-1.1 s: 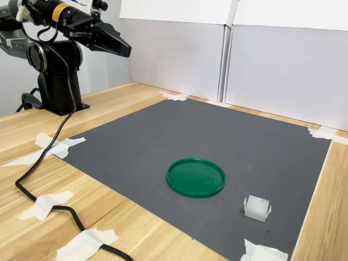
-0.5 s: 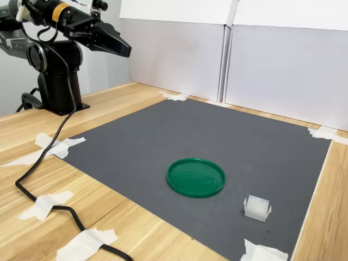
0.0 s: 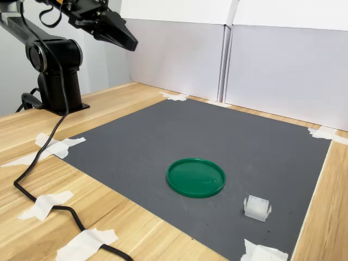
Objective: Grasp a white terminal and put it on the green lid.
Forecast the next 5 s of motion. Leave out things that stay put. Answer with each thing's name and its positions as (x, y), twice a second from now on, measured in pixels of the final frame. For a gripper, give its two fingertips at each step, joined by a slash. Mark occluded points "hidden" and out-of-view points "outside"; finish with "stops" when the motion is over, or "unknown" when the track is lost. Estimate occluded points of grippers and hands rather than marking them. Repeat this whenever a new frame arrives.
white plastic terminal: (257, 208) (257, 208) (257, 208) (257, 208) (257, 208) (257, 208) (257, 208) (257, 208) (257, 208) (258, 198) (261, 180)
black robot gripper: (134, 46)/(136, 46) (156, 42)/(158, 41) (161, 35)/(163, 34) (169, 44)/(177, 44) (194, 82)/(206, 76) (223, 133)/(235, 113) (239, 171)/(248, 143) (248, 199)/(254, 169) (254, 219)/(258, 189) (257, 214)/(260, 189) (258, 192)/(261, 175)

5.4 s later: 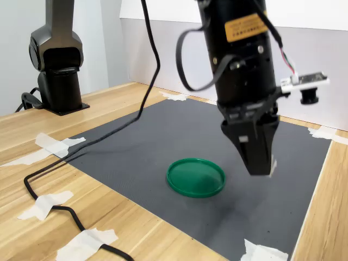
white plastic terminal: (263, 164) (239, 165) (215, 165) (191, 166) (190, 167) stops
black robot gripper: (260, 173)/(262, 163) (237, 173)/(239, 163) (213, 173)/(216, 164) (190, 172)/(192, 164) (200, 155)/(202, 143) (211, 138)/(212, 122) (205, 39)/(208, 35) (146, 29)/(150, 28) (118, 56)/(122, 54) (115, 63)/(118, 61) (114, 67)/(116, 65)

